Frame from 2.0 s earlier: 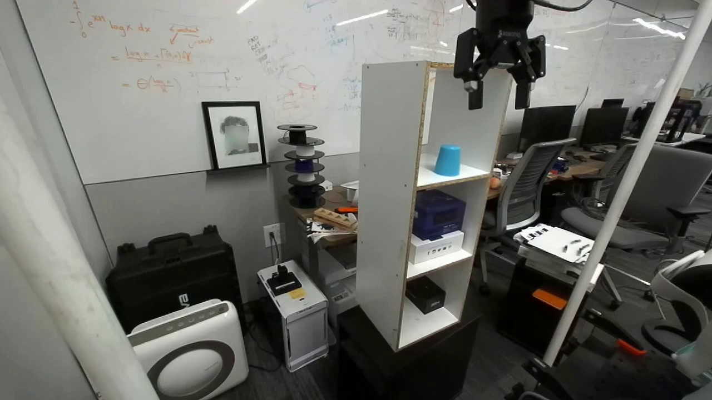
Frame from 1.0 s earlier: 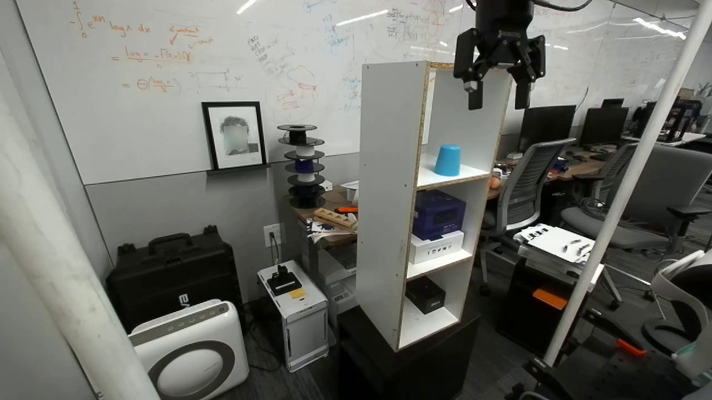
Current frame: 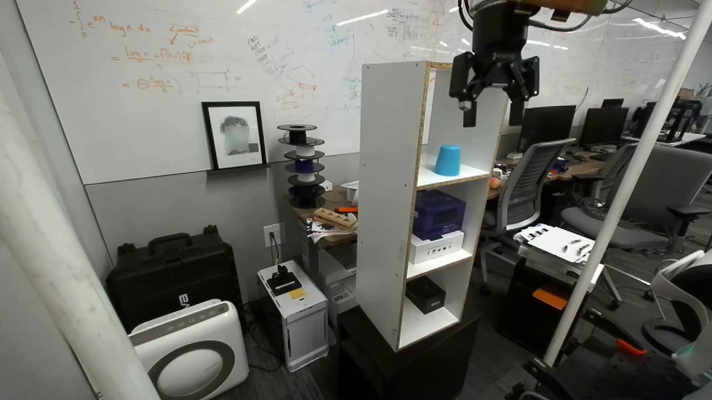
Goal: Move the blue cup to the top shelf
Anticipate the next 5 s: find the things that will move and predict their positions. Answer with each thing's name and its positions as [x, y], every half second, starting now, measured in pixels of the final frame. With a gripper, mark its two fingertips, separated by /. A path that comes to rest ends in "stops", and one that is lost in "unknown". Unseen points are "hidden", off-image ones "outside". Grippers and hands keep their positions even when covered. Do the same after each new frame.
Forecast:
gripper: [514, 126]/[471, 128] [523, 144]/[484, 148] [537, 132]/[503, 137] [511, 136]/[480, 139] [486, 142]/[458, 144] [471, 145]/[443, 144] [456, 164]/[428, 161] [467, 176]/[439, 177] [476, 154]/[449, 157] [479, 146]/[452, 149] [480, 146]/[454, 147]

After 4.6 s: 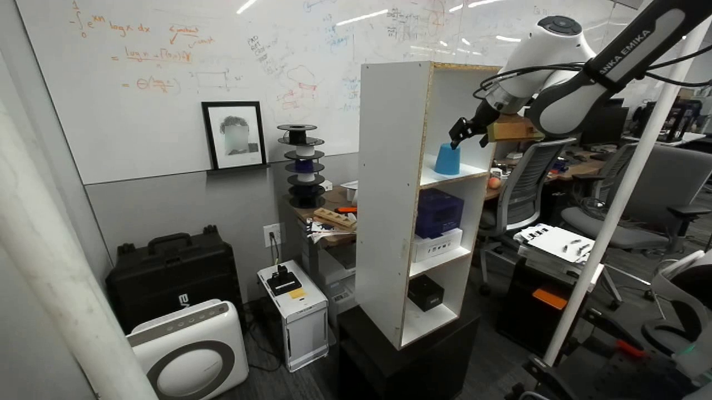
blue cup: [447, 159] [447, 159] [447, 159] [447, 159] [444, 158] [444, 158] [444, 158] [444, 157] [440, 160] [445, 166] [477, 169]
gripper: [479, 146]/[452, 148] [479, 148]/[453, 149] [478, 155]/[453, 155] [483, 156]/[458, 156] [475, 154]/[450, 152] [465, 153]/[440, 149] [461, 154]/[437, 149] [455, 153]/[438, 150] [451, 155]/[433, 151] [456, 161]/[437, 156] [494, 163]/[471, 162]

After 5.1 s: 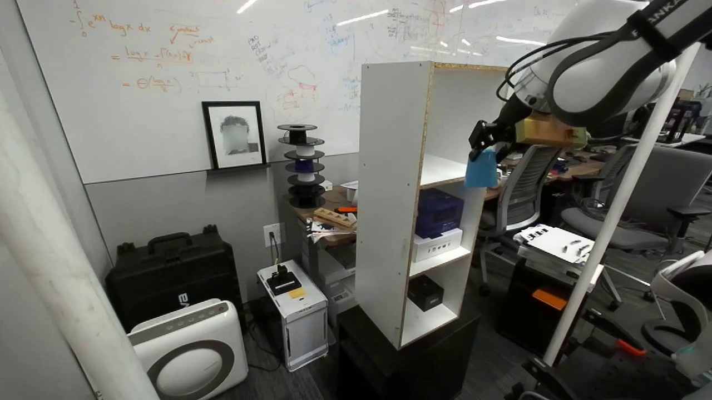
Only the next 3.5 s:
blue cup: [482, 169] [491, 112] [521, 23] [500, 28] [479, 33] [463, 38] [454, 46] [454, 46]
gripper: [494, 160]/[471, 159] [507, 100]/[480, 99] [540, 13]/[509, 9] [529, 5]/outside [497, 24]/[472, 19] [480, 30]/[456, 25] [476, 34]/[443, 28] [465, 53]/[430, 47]

